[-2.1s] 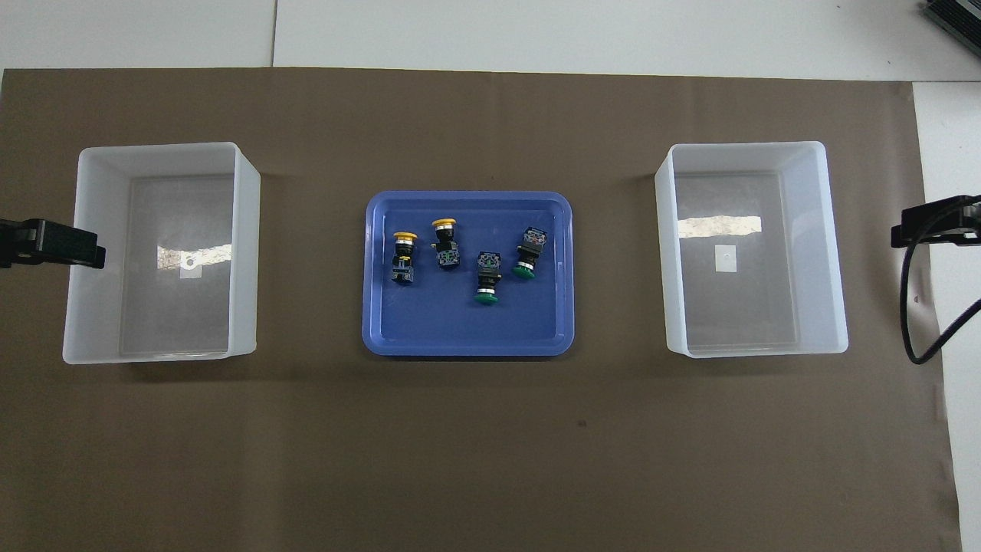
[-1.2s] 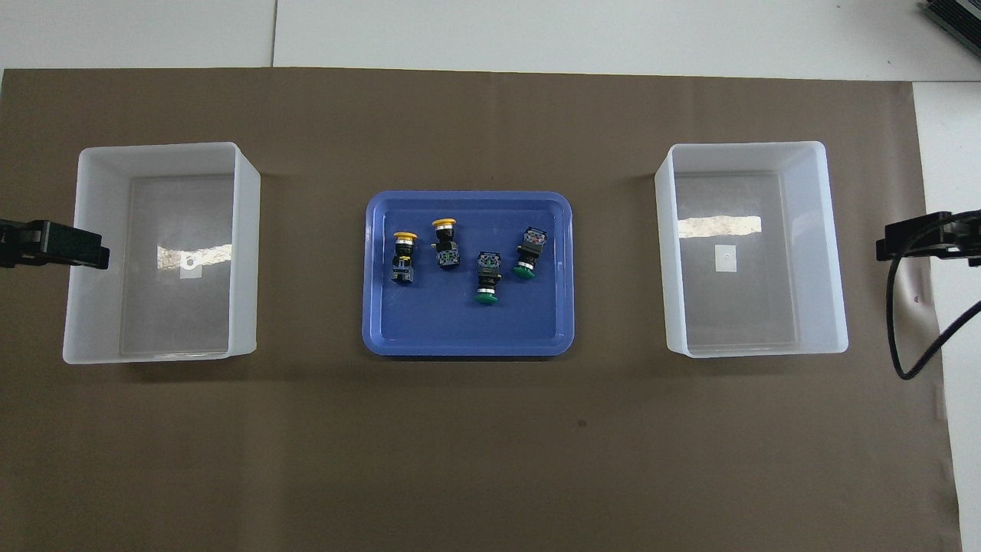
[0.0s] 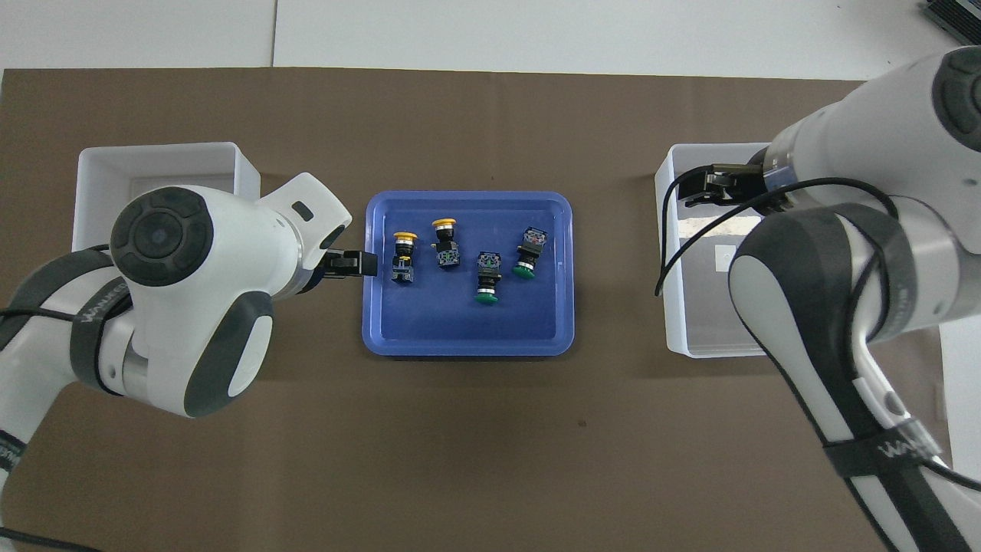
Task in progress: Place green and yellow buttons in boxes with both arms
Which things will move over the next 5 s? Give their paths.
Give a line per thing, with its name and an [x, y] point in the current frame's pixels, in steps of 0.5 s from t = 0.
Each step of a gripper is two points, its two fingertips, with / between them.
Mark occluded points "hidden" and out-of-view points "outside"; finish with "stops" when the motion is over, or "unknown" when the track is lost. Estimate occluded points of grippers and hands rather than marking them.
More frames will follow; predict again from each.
yellow button: [403, 258] [403, 258] hidden hidden [372, 248] [224, 196] [177, 185] [186, 189] [192, 192] [193, 201] [193, 201]
green button: [529, 253] [529, 253] [529, 253] [529, 253] [529, 253] [529, 252] [540, 234] [673, 187] [766, 203] [756, 216] [746, 218]
robot's left gripper: [362, 263]/[299, 263] [406, 264]/[348, 268] [424, 266]/[374, 272] [417, 272]/[399, 274] [373, 259]/[353, 261] [236, 217]/[214, 219] [185, 204]/[164, 204] [196, 206]/[176, 207] [203, 206]/[182, 206] [208, 186]/[152, 184] [209, 187]/[146, 182]
robot's right gripper: [755, 203]/[686, 196] [654, 193]/[595, 185] [589, 212]/[536, 201] [550, 231]/[497, 220] [550, 247]/[507, 239] [541, 256]/[516, 251] [548, 239]/[524, 234] [686, 189]/[658, 183] [780, 205]/[753, 203] [769, 217]/[745, 212] [766, 215]/[732, 208]

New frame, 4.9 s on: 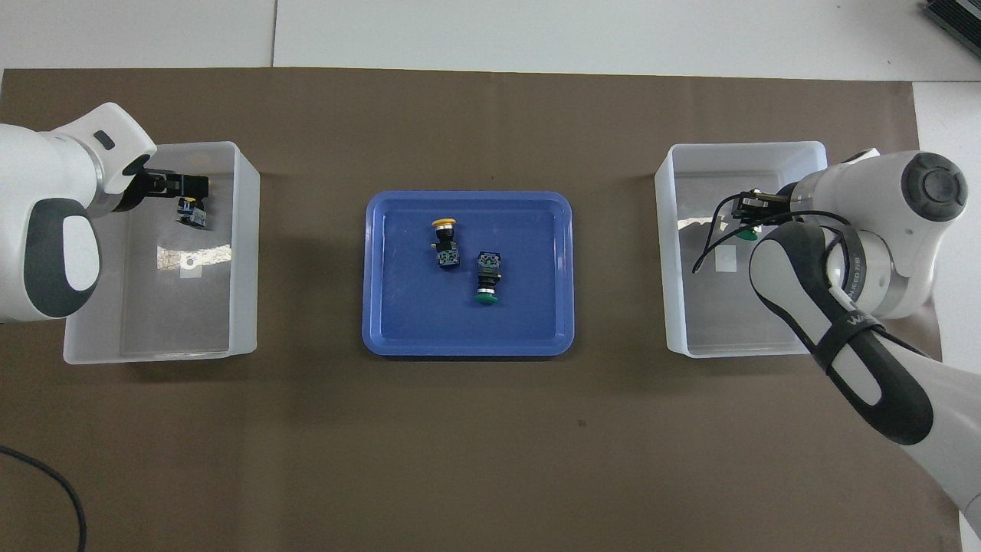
yellow button: [446, 244] [446, 244] [446, 244] [446, 244] [446, 244] hidden [340, 216] [206, 201] [128, 194] [136, 189] [156, 191]
green button: [487, 278] [487, 278] [487, 278] [487, 278] [487, 278] [487, 278] [487, 278] [487, 278] [494, 273] [573, 218] [732, 221]
robot's left gripper: [199, 184]/[137, 179] [292, 194]/[230, 192] [399, 220]/[341, 222] [452, 231]/[402, 241] [468, 239]/[423, 251] [446, 245]/[423, 252] [348, 221]/[321, 227] [218, 207]/[190, 213] [136, 201]/[107, 204] [148, 196]/[122, 198] [167, 196]/[142, 198]
robot's right gripper: [764, 216]/[738, 210] [752, 192]/[695, 185] [634, 213]/[577, 209] [613, 236]/[559, 233] [598, 238]/[544, 235] [597, 238]/[543, 235] [540, 247]/[488, 246] [515, 266]/[464, 267] [497, 273]/[474, 273] [585, 218]/[559, 216] [747, 222]/[719, 219]

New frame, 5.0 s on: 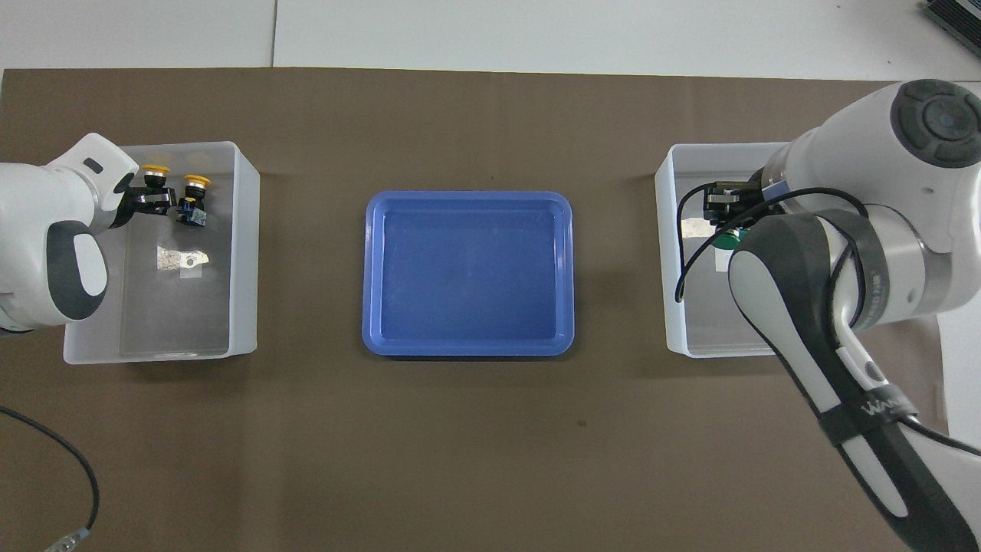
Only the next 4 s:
green button: [731, 218] [746, 268] [738, 287] stops
robot's left gripper: [167, 196]/[141, 198] [176, 196]/[139, 199] [174, 187]/[118, 192] [188, 206]/[125, 206] [188, 249]/[117, 245] [126, 233]/[43, 229] [118, 244]/[33, 244] [114, 266]/[28, 267] [113, 266]/[27, 269]
robot's right gripper: [742, 218]/[714, 216] [759, 272]/[734, 267] [765, 287]/[731, 279] [800, 258]/[741, 246] [871, 232]/[796, 221] [945, 244]/[858, 236] [941, 253]/[856, 244] stops

